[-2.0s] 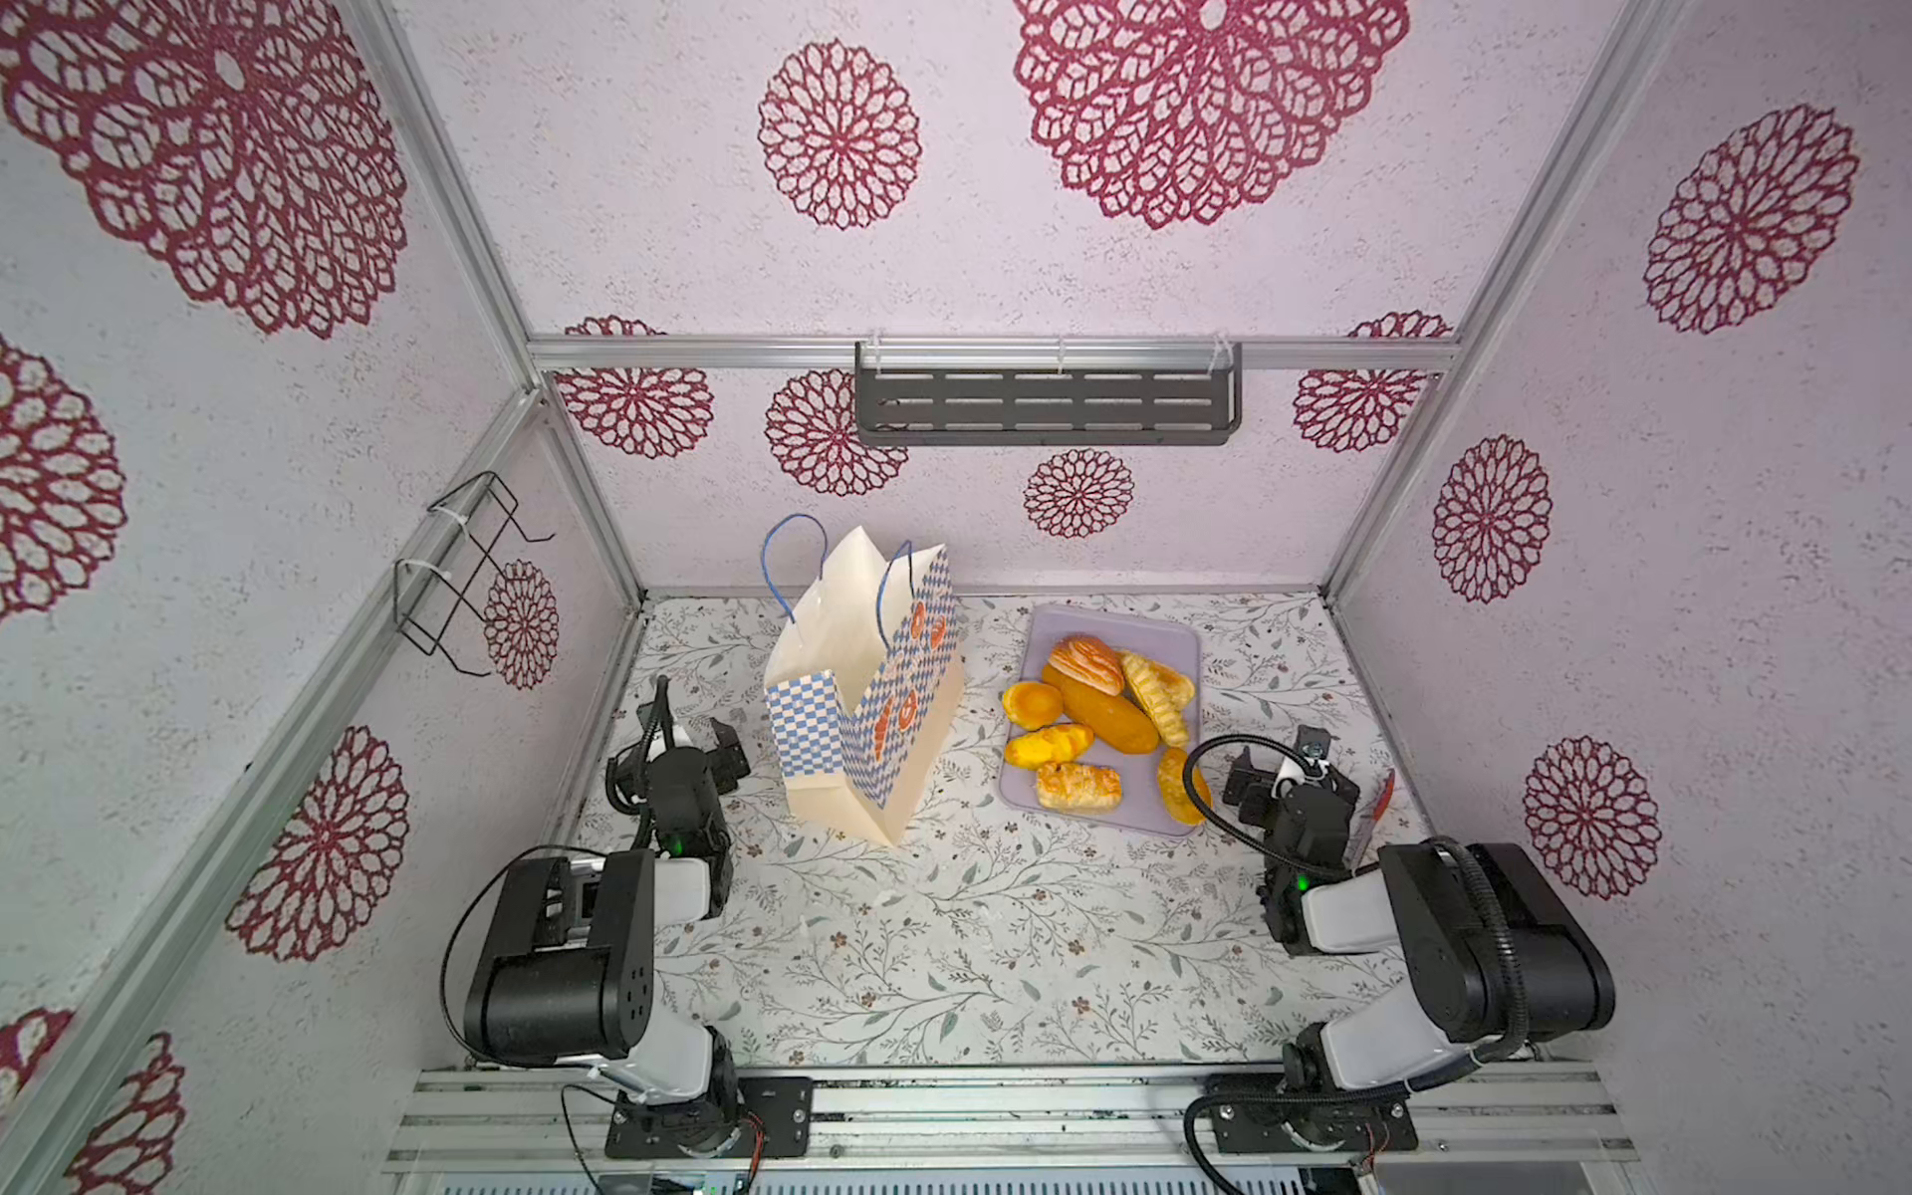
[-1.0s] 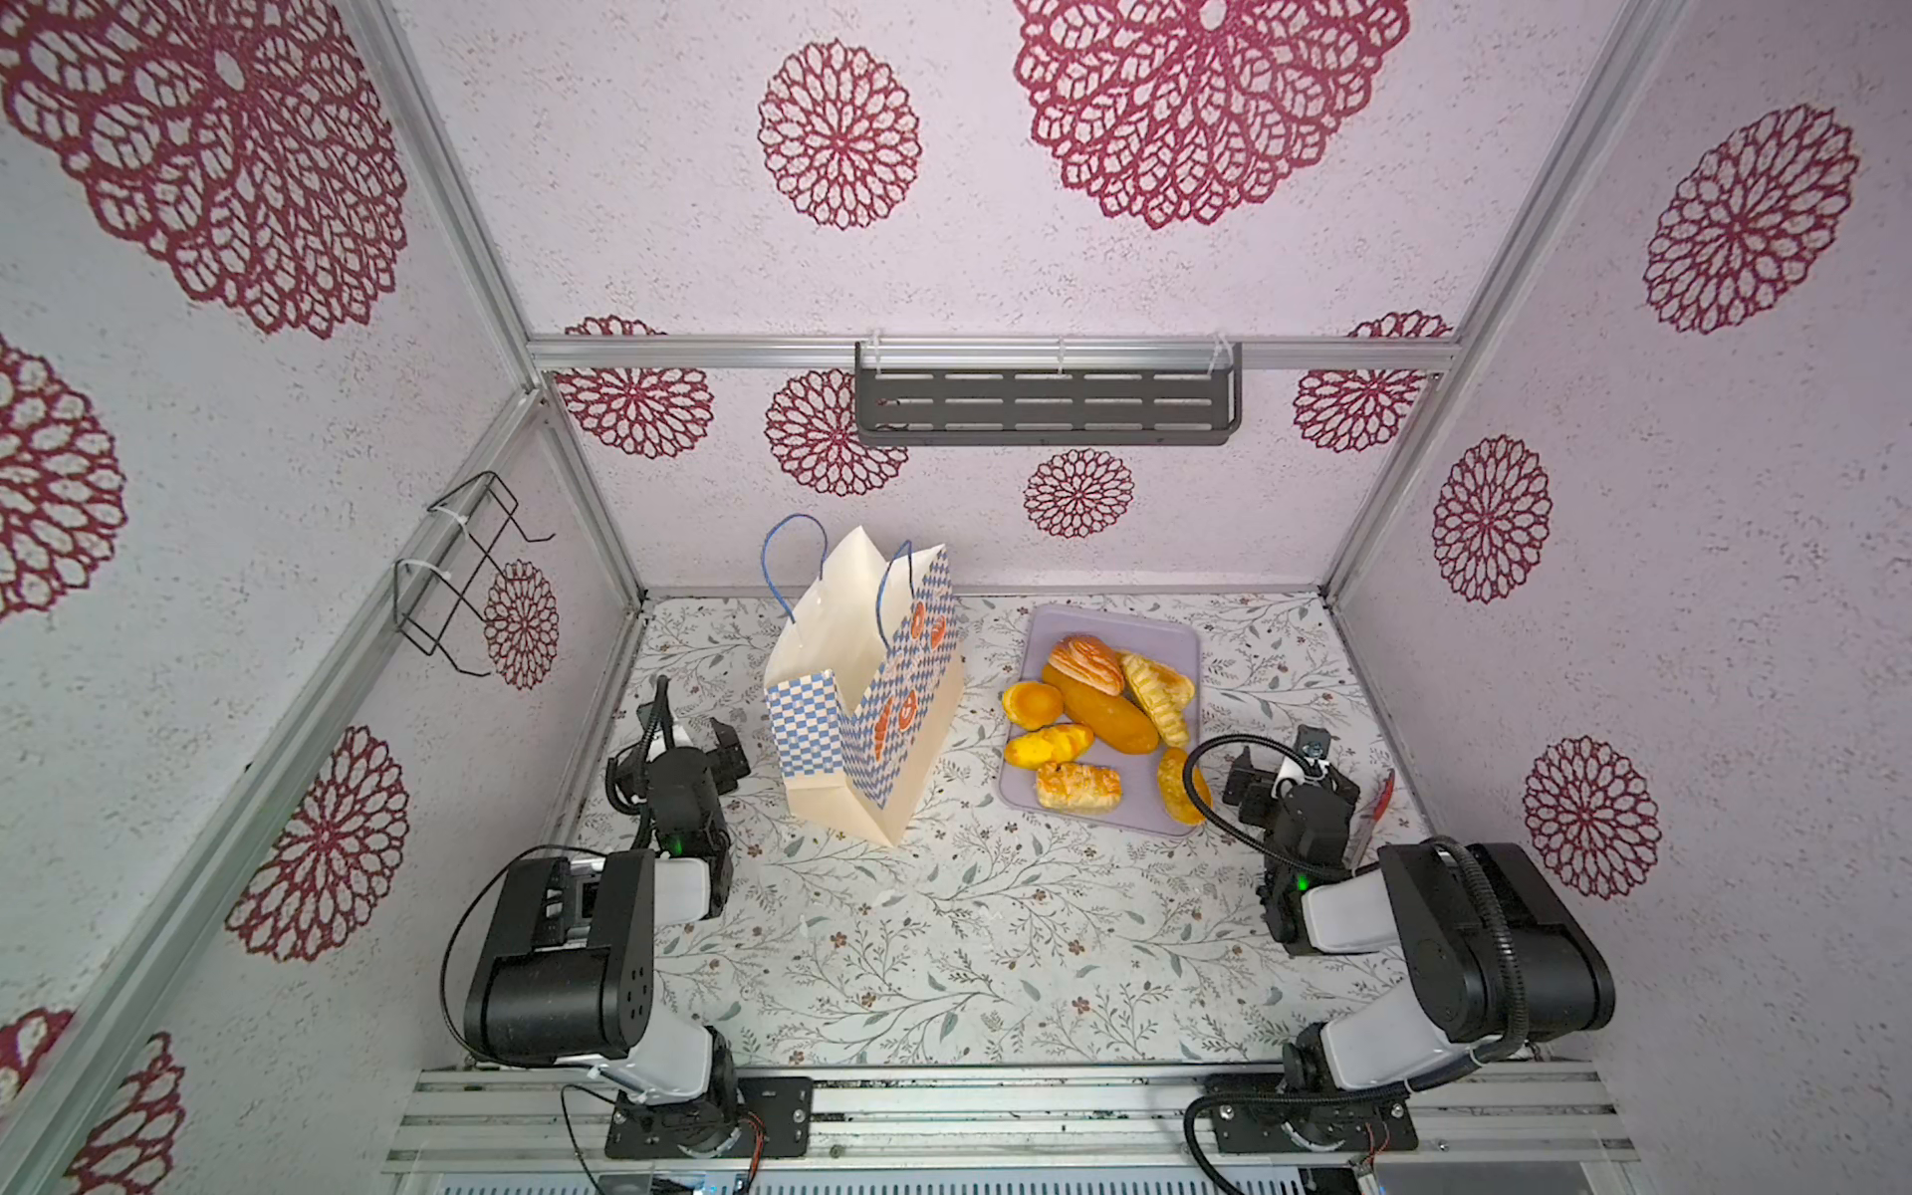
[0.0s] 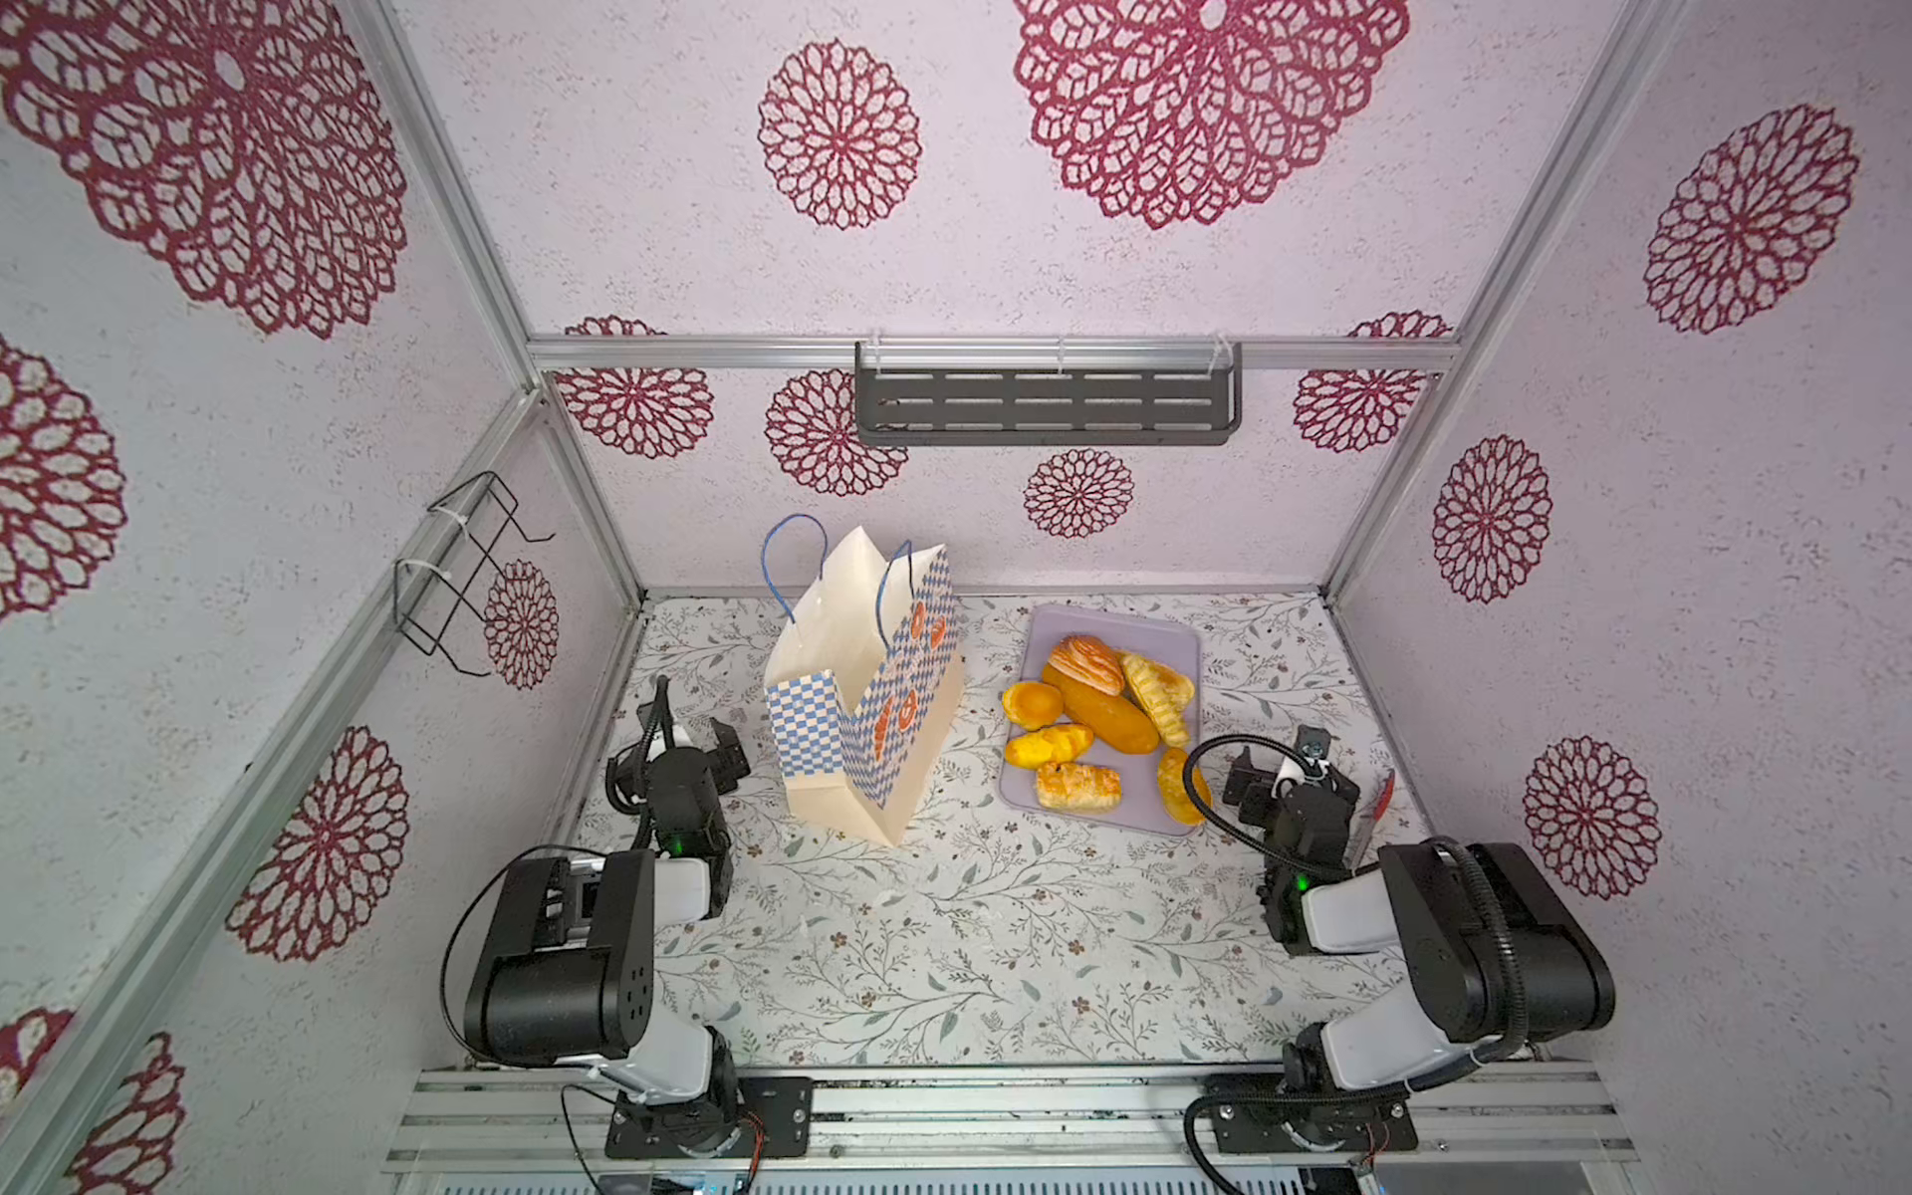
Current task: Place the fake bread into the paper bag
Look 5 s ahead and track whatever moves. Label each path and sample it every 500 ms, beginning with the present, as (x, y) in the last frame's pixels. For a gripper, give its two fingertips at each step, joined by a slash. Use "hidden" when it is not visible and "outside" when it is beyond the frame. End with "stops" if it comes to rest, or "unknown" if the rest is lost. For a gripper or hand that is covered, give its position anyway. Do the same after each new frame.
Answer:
checkered paper bag: (863, 690) (863, 690) (863, 690) (863, 690) (863, 690) (863, 690) (863, 690) (873, 692) (860, 706) (889, 727) (908, 738)
robot's left gripper: (637, 752)/(711, 724) (564, 715)/(642, 666) (582, 671)/(668, 623) (876, 693)/(963, 693) (630, 596)/(732, 568) (731, 629)/(806, 617) (772, 616)/(815, 609) (815, 636)/(824, 635) (797, 657)/(800, 655) (830, 700)/(832, 699) (832, 713)/(844, 706)
robot's right gripper: (1246, 752)/(1324, 768) (1290, 723)/(1370, 755) (1316, 694)/(1380, 733) (1333, 765)/(1388, 816) (1214, 719)/(1265, 745) (1082, 692)/(1134, 696) (1075, 686)/(1124, 688) (1083, 681)/(1133, 681) (1104, 670)/(1157, 672) (1123, 664)/(1178, 670) (1133, 661)/(1189, 669)

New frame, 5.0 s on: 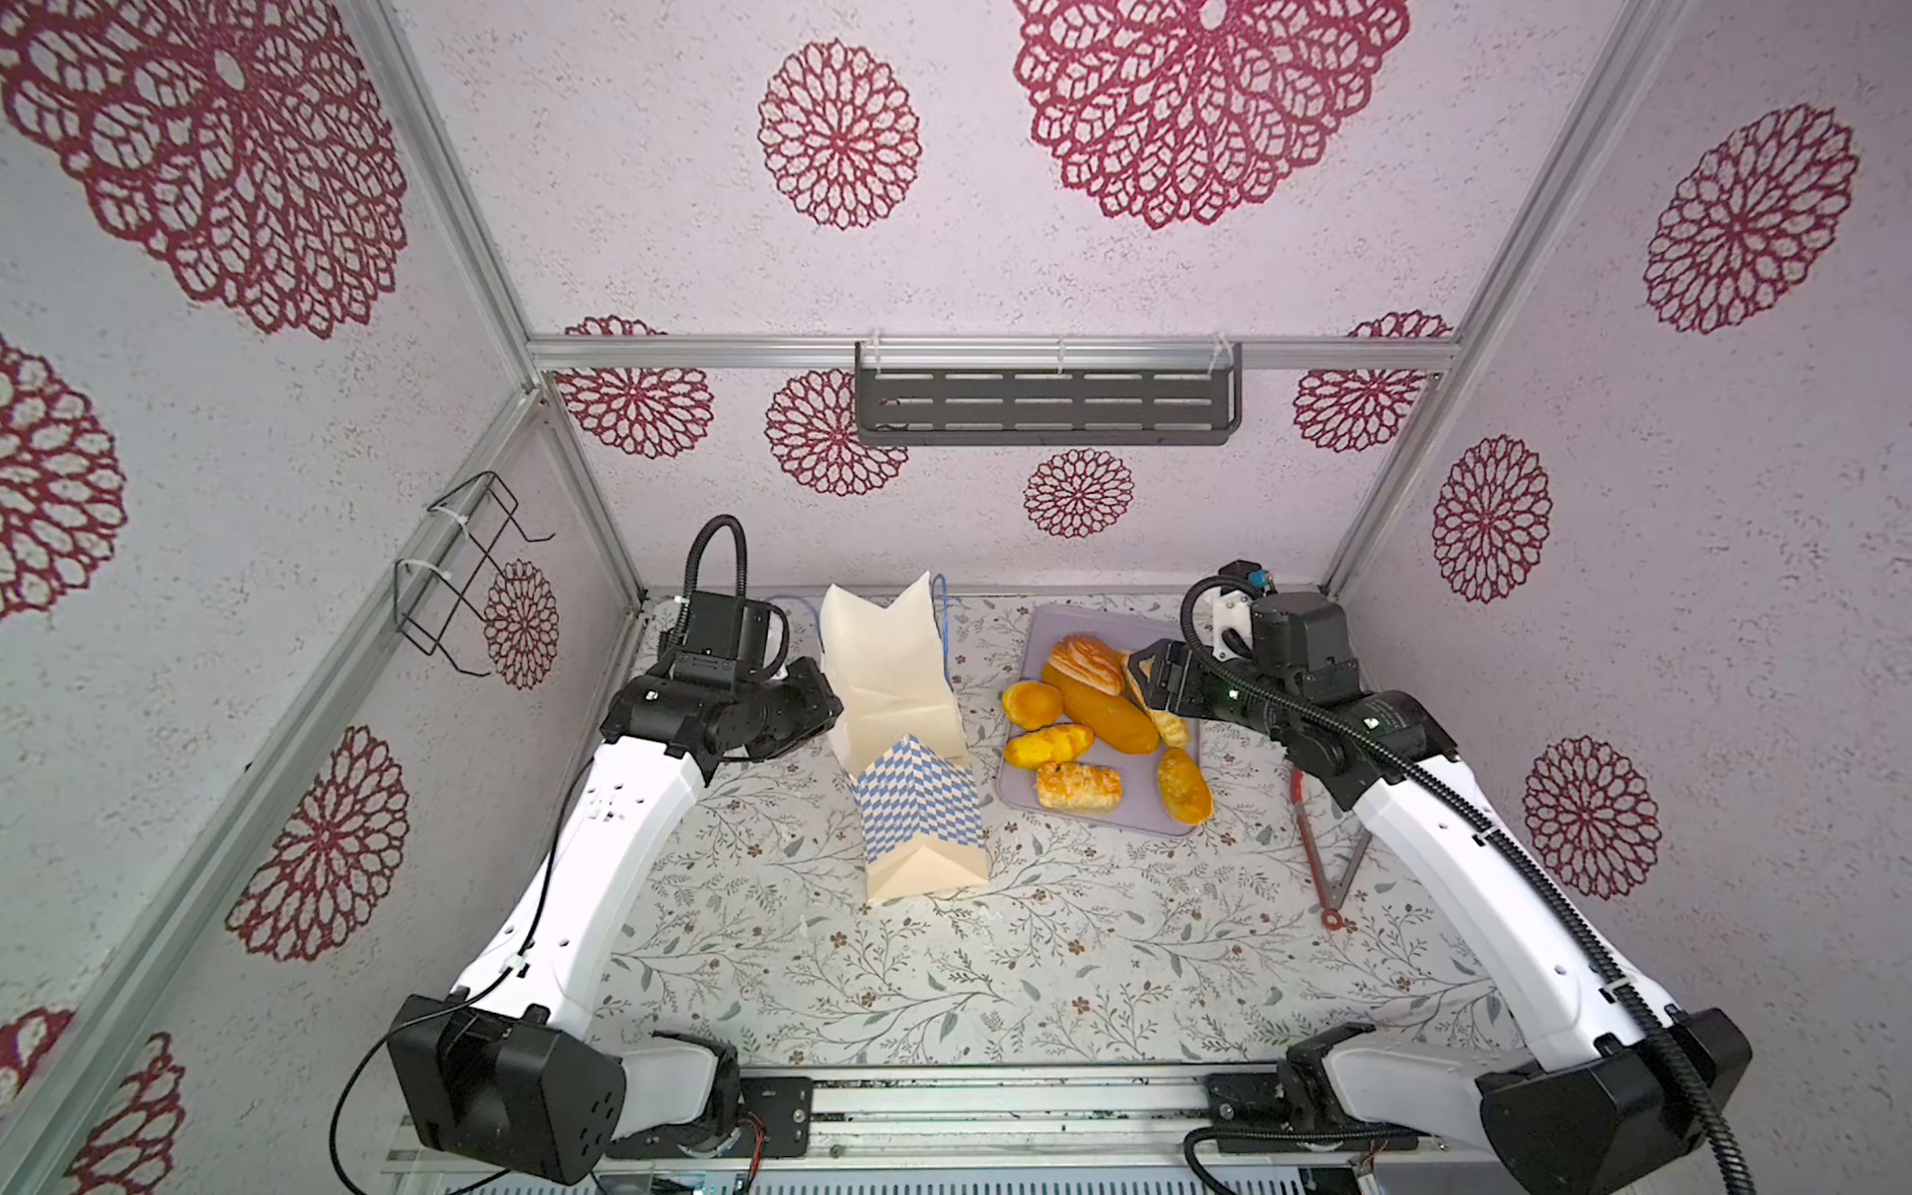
red tongs: (1335, 834) (1335, 834) (1335, 834) (1333, 834) (1315, 815) (1292, 790) (1285, 783) (1294, 784) (1250, 669) (1211, 564) (1178, 539)
robot's left gripper: (832, 713)/(844, 706) (784, 715)/(854, 677) (728, 669)/(812, 636) (966, 677)/(1053, 686) (985, 659)/(1069, 669) (985, 663)/(1069, 672) (983, 665)/(1067, 673) (963, 640)/(1047, 643) (1025, 605)/(1102, 608) (1094, 589)/(1162, 585) (1149, 553)/(1192, 549)
robot's right gripper: (1133, 661)/(1189, 669) (1183, 662)/(1255, 689) (1278, 719)/(1347, 765) (1313, 816)/(1377, 874) (1294, 839)/(1353, 890) (1267, 811)/(1313, 841) (1267, 798)/(1311, 825) (1288, 809)/(1307, 820) (1283, 715)/(1297, 725) (1193, 587)/(1196, 593) (1161, 571)/(1157, 575)

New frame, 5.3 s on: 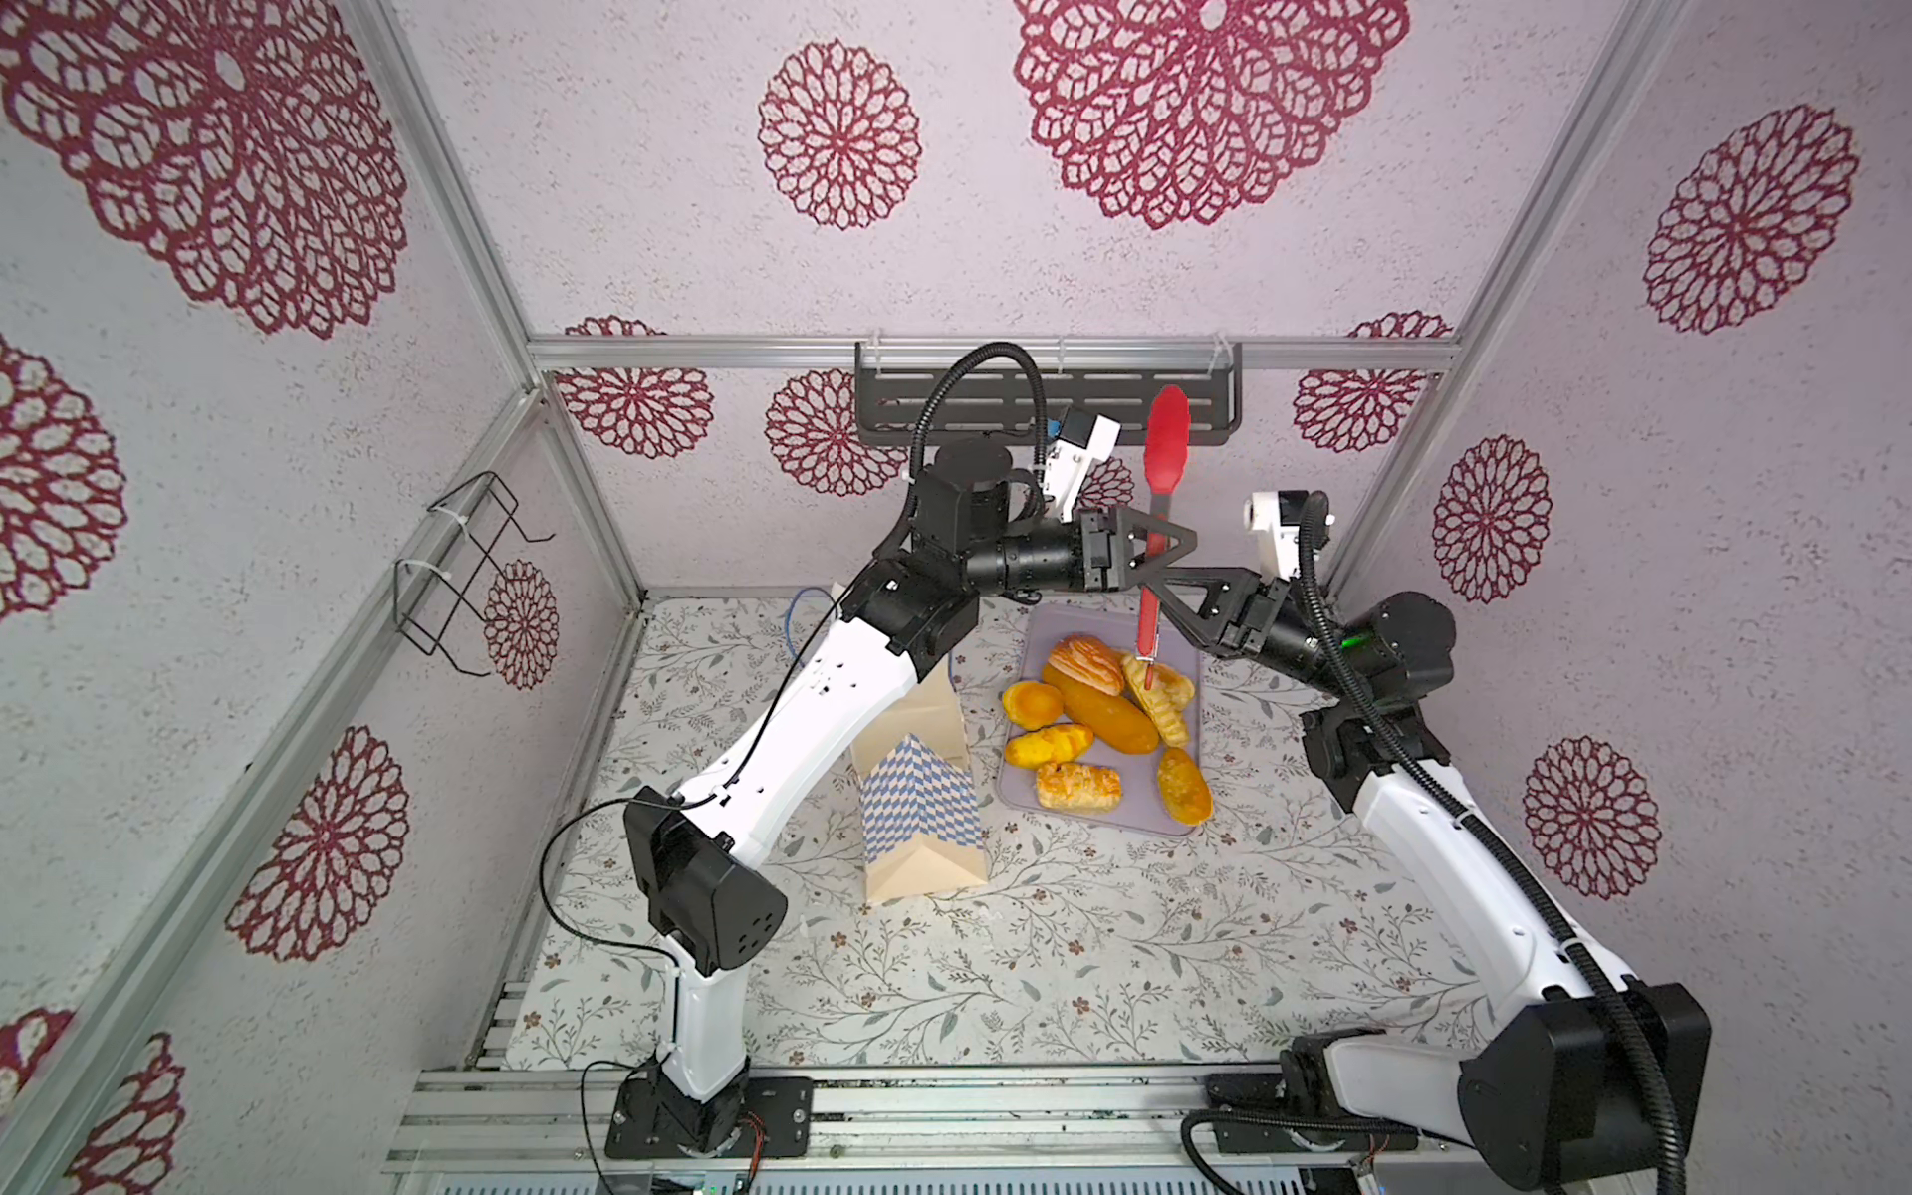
red tongs: (1156, 523) (1144, 527) (1127, 526) (1110, 518) (1105, 514) (1105, 514) (1099, 526) (1102, 535) (1114, 547) (1123, 560) (1166, 599)
robot's left gripper: (1167, 542)/(1192, 539) (1162, 538)/(1172, 535) (1145, 535)/(1154, 530) (1128, 525)/(1136, 519) (1106, 529)/(1134, 512) (1101, 523)/(1119, 510) (1114, 516)/(1125, 507) (1120, 520)/(1125, 516) (1136, 534)/(1141, 530) (1130, 547)/(1143, 533) (1052, 559)/(1105, 538)
robot's right gripper: (1145, 573)/(1141, 576) (1137, 573)/(1130, 579) (1121, 582)/(1114, 585) (1091, 577)/(1087, 578) (1089, 578)/(1085, 580) (1092, 564)/(1082, 569) (1085, 578)/(1078, 583) (1085, 592)/(1082, 596) (1071, 604)/(1074, 604) (1070, 611)/(1074, 612) (1131, 640)/(1145, 643)

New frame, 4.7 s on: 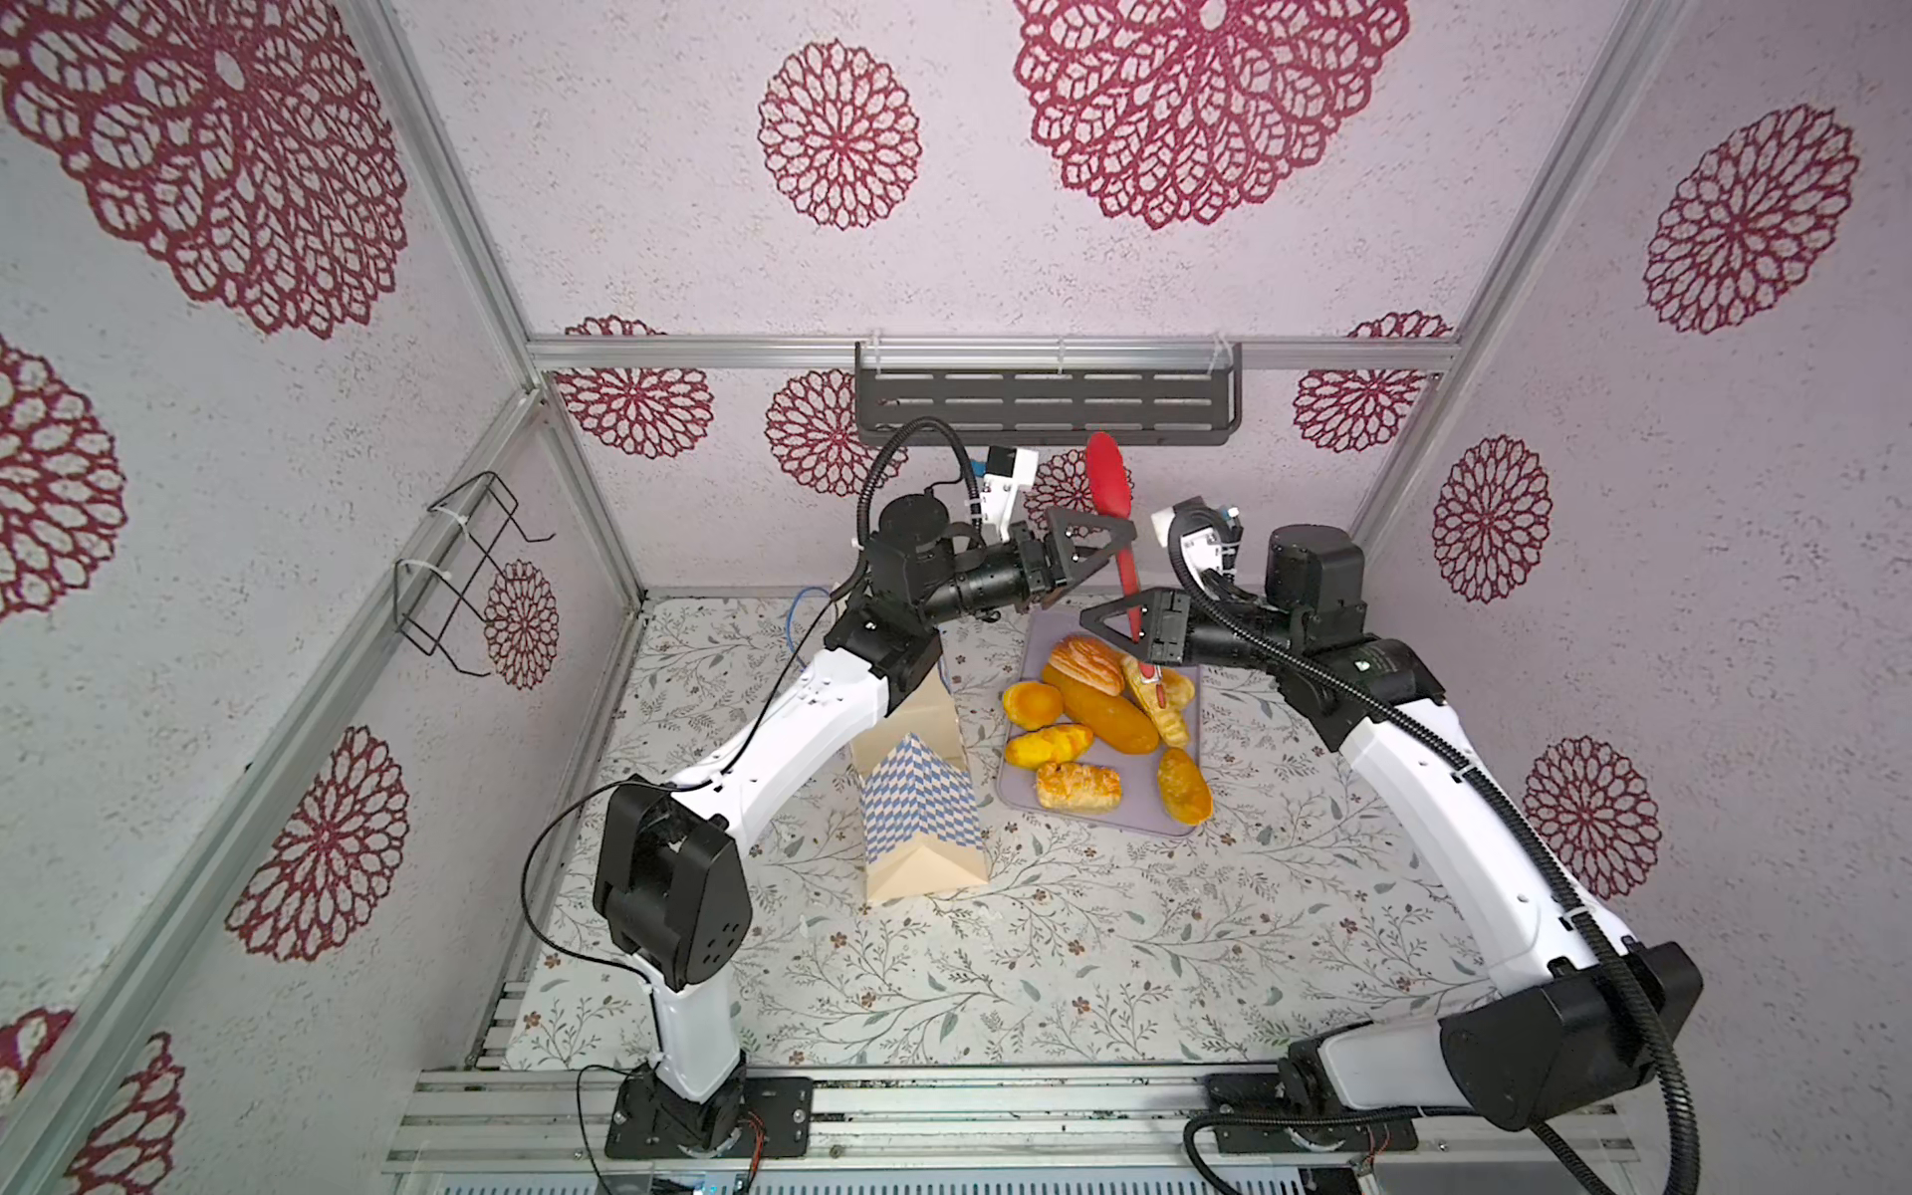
red tongs: (1126, 565) (1192, 621) (1195, 693) (1181, 716) (1177, 725) (1177, 722) (1175, 715) (1171, 705) (1171, 702) (1168, 701) (1166, 679)
ridged yellow bread: (1156, 699) (1156, 699) (1156, 699) (1156, 699) (1156, 699) (1156, 699) (1156, 699) (1156, 699) (1152, 692) (1147, 686) (1137, 662)
robot's left gripper: (1105, 553)/(1131, 527) (988, 534)/(1064, 523) (740, 634)/(838, 615) (701, 684)/(793, 656) (741, 715)/(824, 687) (767, 694)/(840, 669) (780, 684)/(844, 661) (787, 681)/(850, 659) stops
robot's right gripper: (1083, 616)/(1090, 618) (1154, 668)/(1172, 670) (1168, 743)/(1202, 745) (1162, 766)/(1201, 765) (1156, 774)/(1197, 772) (1154, 775)/(1196, 771) (1157, 763)/(1198, 761) (1156, 756)/(1191, 754) (1154, 756)/(1190, 754) (1161, 751)/(1178, 750) (1157, 724)/(1174, 724)

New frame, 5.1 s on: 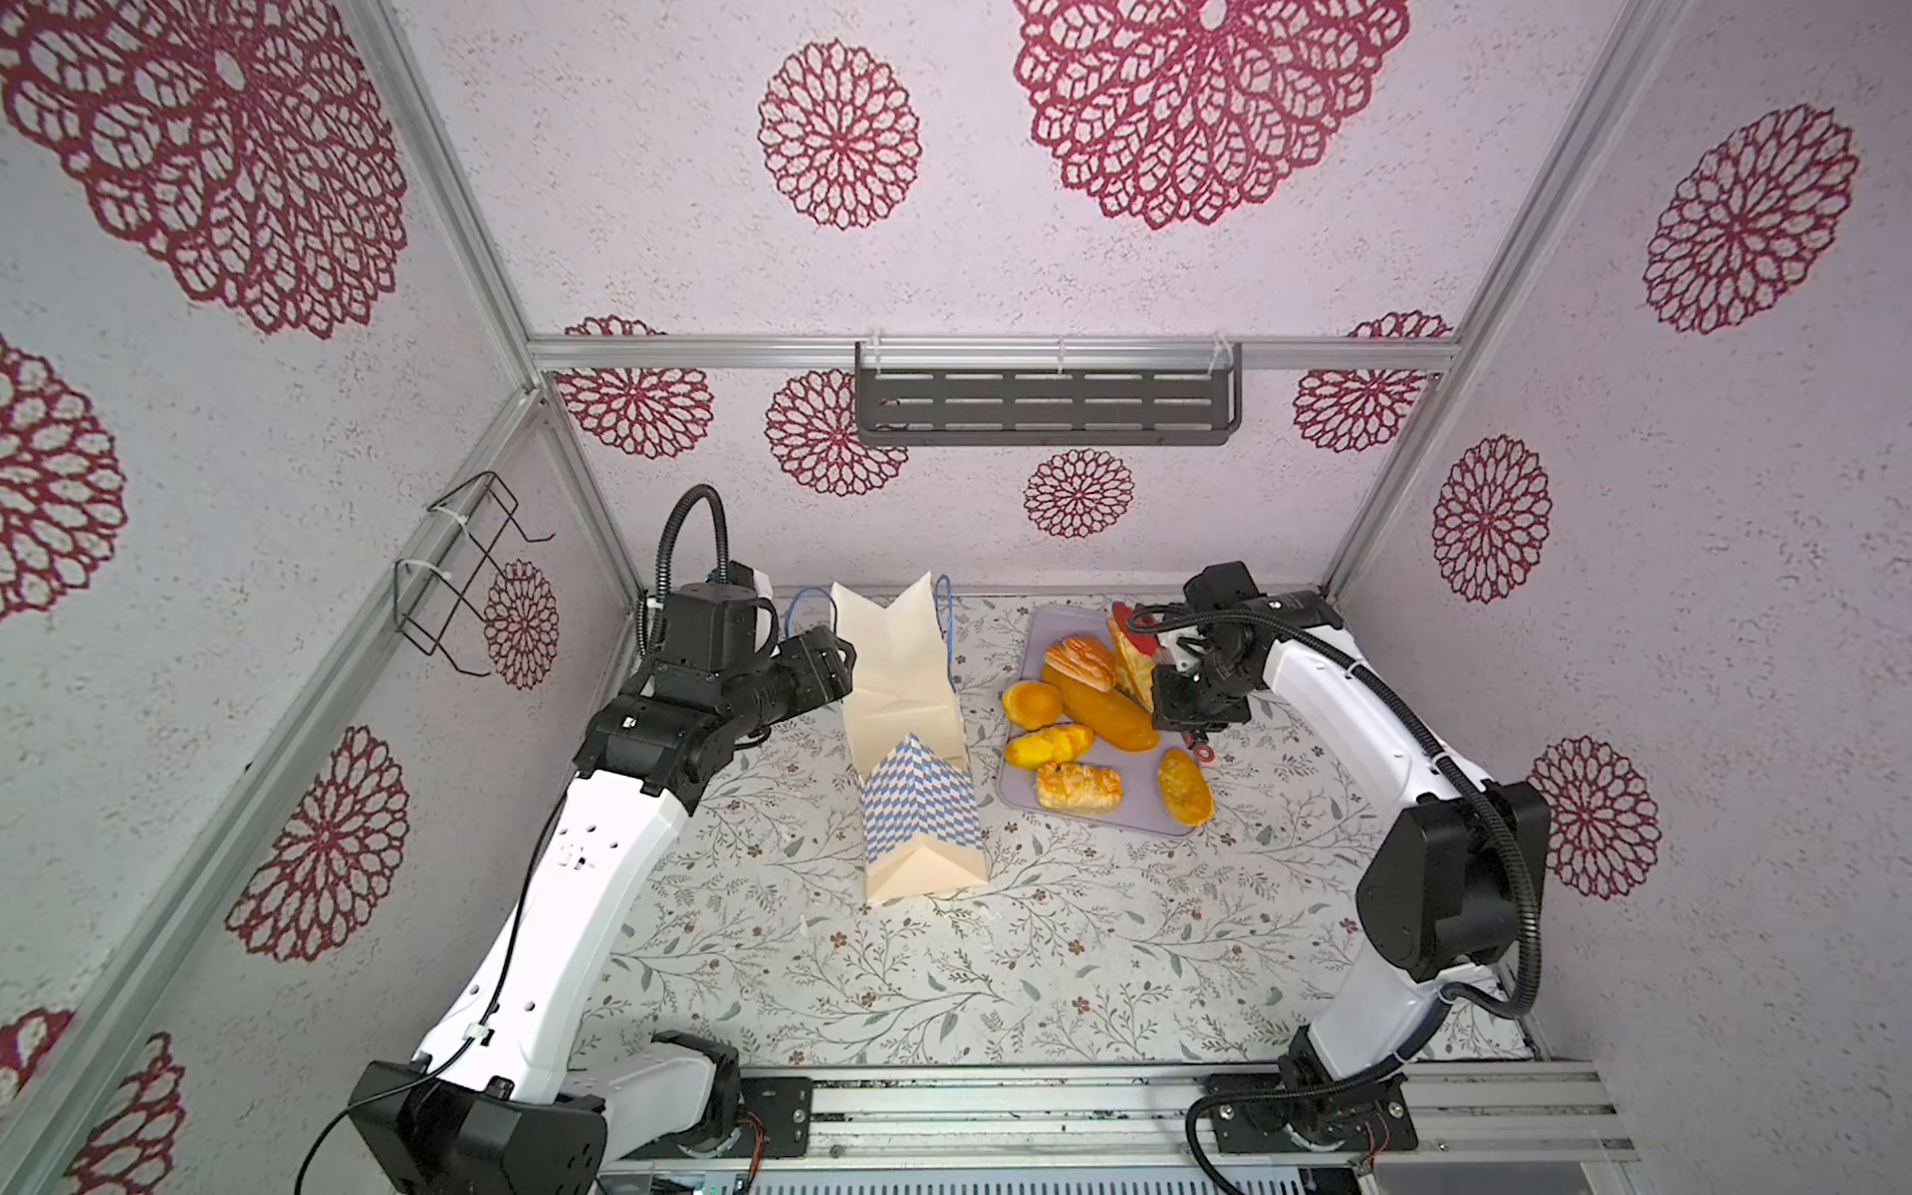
red tongs: (1165, 675) (1159, 586) (1028, 538) (963, 594) (968, 658) (969, 684) (973, 672) (977, 651) (1090, 641) (1216, 765) (1219, 801)
ridged yellow bread: (1135, 657) (1117, 541) (947, 481) (888, 547) (902, 624) (900, 649) (896, 694) (884, 765) stops
robot's right gripper: (1155, 724)/(1173, 724) (1131, 636)/(1147, 637) (995, 610)/(1005, 609) (942, 668)/(952, 665) (955, 735)/(968, 733) (956, 749)/(969, 745) (948, 749)/(974, 741) (950, 718)/(975, 709) (1098, 642)/(1127, 640) (1183, 803)/(1220, 814) (1190, 851)/(1234, 867)

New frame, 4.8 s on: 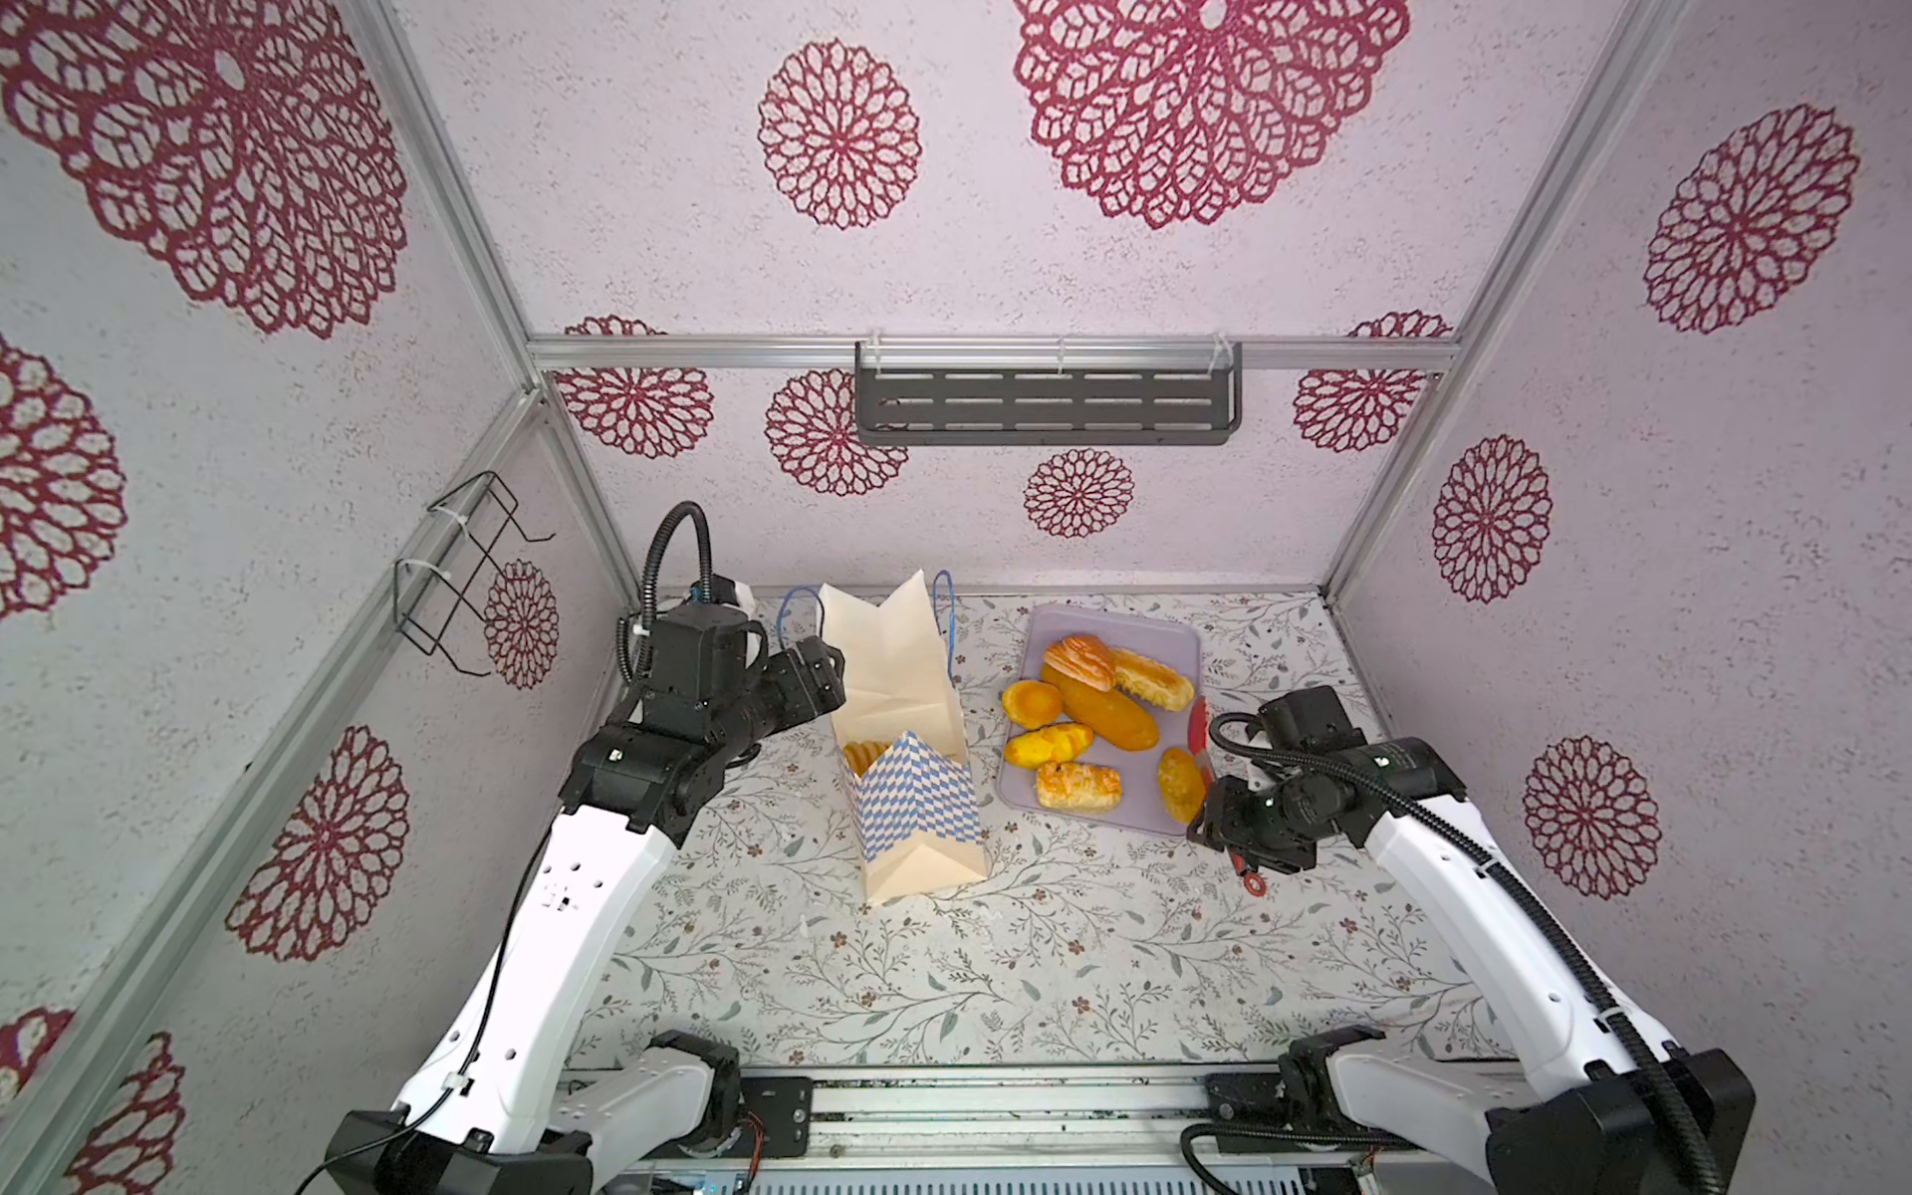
red tongs: (1222, 795) (1214, 812) (1206, 830) (1203, 827) (1202, 817) (1201, 807) (1208, 754) (1143, 676) (993, 661) (981, 712) (983, 738)
oval golden bread: (1183, 786) (1184, 786) (1186, 786) (1183, 778) (1179, 766) (1175, 754) (1179, 684) (1102, 585) (925, 570) (898, 637) (905, 669)
robot's right gripper: (1190, 835)/(1232, 849) (1182, 873)/(1230, 892) (1172, 881)/(1218, 901) (1169, 876)/(1210, 896) (1168, 874)/(1198, 889) (1173, 858)/(1193, 868) (1185, 814)/(1202, 823) (1109, 704)/(1125, 707) (970, 733)/(985, 725) (982, 782)/(998, 773) (987, 801)/(1008, 788)

